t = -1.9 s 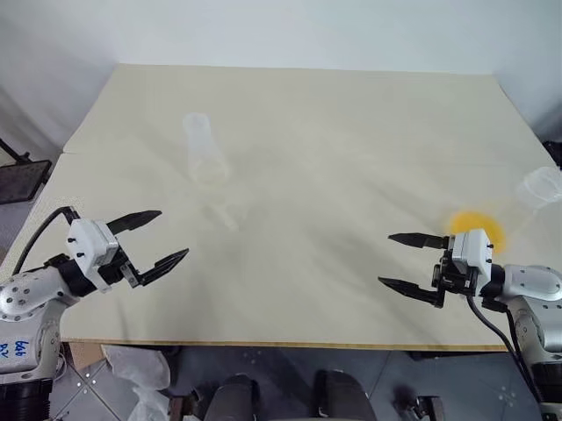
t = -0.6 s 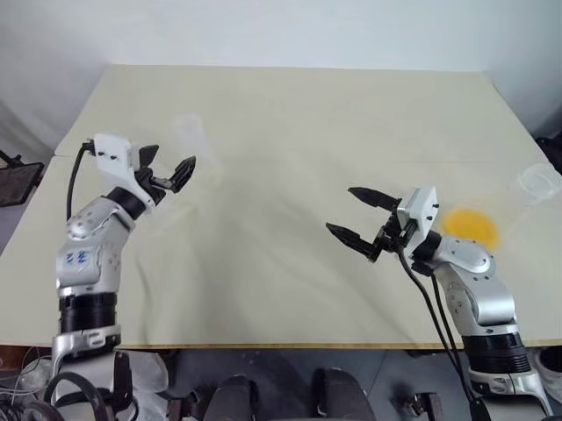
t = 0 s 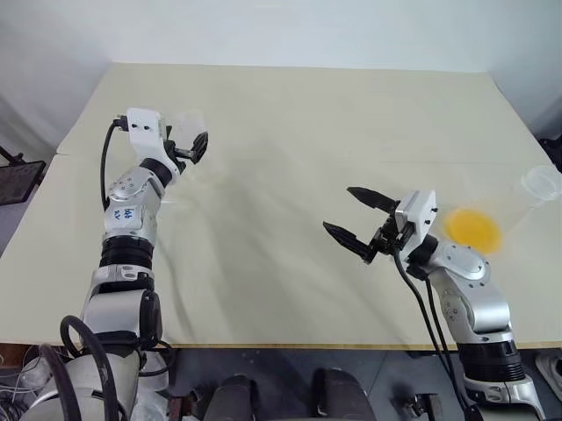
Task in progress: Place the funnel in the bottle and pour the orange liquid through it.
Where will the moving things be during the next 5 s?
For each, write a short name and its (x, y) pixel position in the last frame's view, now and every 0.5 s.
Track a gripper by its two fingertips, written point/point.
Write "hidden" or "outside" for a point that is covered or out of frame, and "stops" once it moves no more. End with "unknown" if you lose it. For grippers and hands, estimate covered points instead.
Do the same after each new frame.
small translucent plastic flask: (200, 153) (204, 147) (284, 179) (316, 205) (316, 205) (314, 203) stops
clear funnel: (179, 200) (182, 203) (179, 204) (180, 211) (193, 220) (203, 230) (199, 242) (208, 248) (210, 249) (208, 246) (202, 243)
left gripper: (171, 126)/(207, 132) (184, 123)/(217, 126) (285, 155)/(300, 173) (323, 179)/(334, 210) (313, 178)/(324, 212) (273, 177)/(289, 211) (141, 223)/(173, 248) (139, 253)/(175, 273) (181, 240)/(213, 258) (190, 232)/(219, 248) (202, 233)/(210, 242)
right gripper: (347, 189)/(322, 222) (350, 191)/(324, 224) (388, 212)/(359, 246) (407, 221)/(378, 254) (404, 217)/(376, 252) (386, 214)/(363, 252) (343, 207)/(330, 252) (326, 213)/(320, 260) (332, 215)/(323, 260) (331, 223)/(323, 270) (334, 229)/(325, 276)

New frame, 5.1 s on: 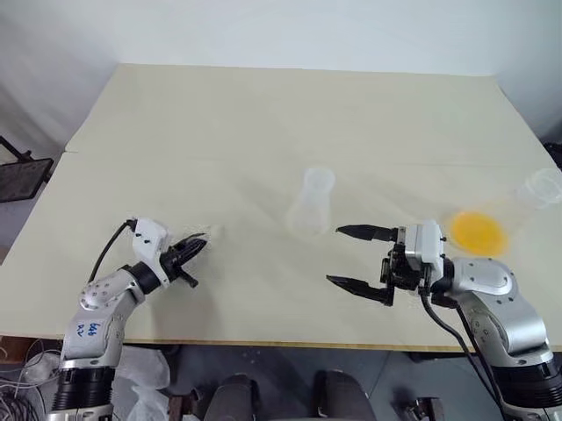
clear funnel: (201, 243) (240, 177) (293, 153) (304, 162) (319, 171) (317, 169) (325, 171) (316, 172) stops
large clear conical flask: (504, 214) (504, 214) (504, 214) (504, 214) (503, 213) (500, 212) (505, 215) (497, 210) (499, 211) (501, 212) (489, 208)
left gripper: (205, 233)/(207, 241) (246, 166)/(250, 175) (305, 153)/(308, 158) (313, 162)/(316, 167) (319, 160)/(324, 171) (307, 149)/(317, 180) (255, 182)/(261, 222) (262, 186)/(271, 228) stops
right gripper: (335, 230)/(326, 277) (374, 207)/(345, 245) (387, 211)/(352, 245) (389, 208)/(352, 240) (389, 203)/(350, 235) (401, 205)/(362, 234) (475, 214)/(427, 234) (556, 222)/(507, 233) (548, 198)/(505, 205) (540, 175)/(502, 177) (525, 170)/(490, 169)

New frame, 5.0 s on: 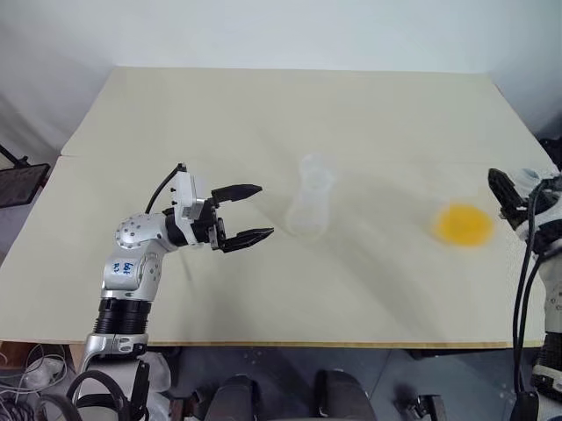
large clear conical flask: (489, 208) (408, 155) (389, 147) (389, 134) (380, 124) (378, 115) (378, 111) (378, 107) (382, 98) stops
left gripper: (263, 188)/(274, 230) (257, 191)/(271, 230) (256, 192)/(273, 229) (257, 187)/(275, 225) (262, 175)/(282, 213) (266, 169)/(287, 207) stops
right gripper: (525, 170)/(490, 169) (419, 116)/(385, 135) (375, 112)/(354, 145) (355, 111)/(346, 157) (339, 111)/(336, 155) (334, 112)/(331, 148) (332, 112)/(332, 147) (331, 113)/(331, 147) (331, 107)/(332, 141) stops

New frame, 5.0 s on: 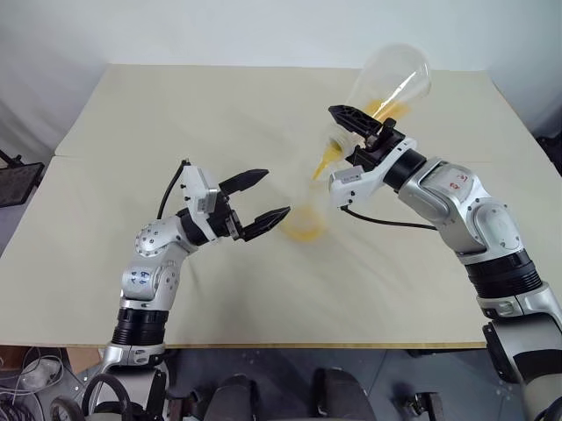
large clear conical flask: (381, 94) (382, 93) (384, 91) (384, 89) (379, 89) (381, 84) (383, 82) (382, 85) (380, 87) (378, 89) (400, 119)
left gripper: (269, 170)/(291, 208) (267, 175)/(290, 211) (267, 175)/(289, 212) (263, 178)/(285, 215) (256, 176)/(279, 212) (255, 175)/(278, 210) (256, 173)/(279, 209) (254, 174)/(276, 211) (250, 177)/(273, 214) (248, 180)/(270, 216) (248, 180)/(269, 217)
right gripper: (328, 108)/(330, 142) (328, 107)/(330, 142) (329, 107)/(331, 141) (329, 106)/(331, 141) (325, 108)/(328, 141) (326, 103)/(328, 138) (327, 102)/(330, 137) (326, 105)/(330, 139) (325, 108)/(330, 142) (324, 111)/(329, 145) (378, 93)/(360, 134)

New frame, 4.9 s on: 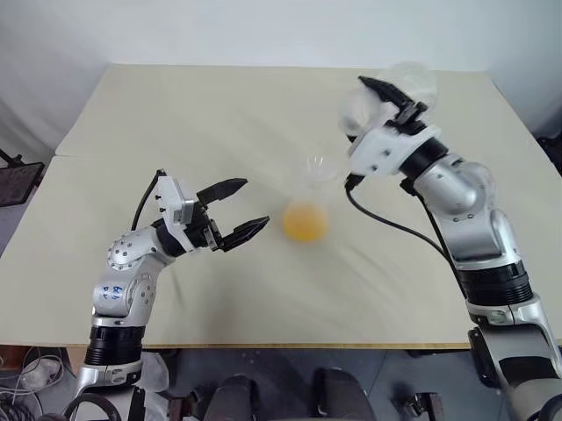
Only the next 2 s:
large clear conical flask: (393, 98) (428, 202) (485, 212) (488, 214) (490, 215)
left gripper: (248, 180)/(270, 217) (248, 182)/(269, 218) (249, 181)/(270, 218) (243, 183)/(263, 218) (231, 187)/(249, 225)
right gripper: (358, 77)/(344, 127) (457, 154)/(422, 163) (521, 173)/(486, 174) (543, 119)/(504, 129) (496, 104)/(465, 132)

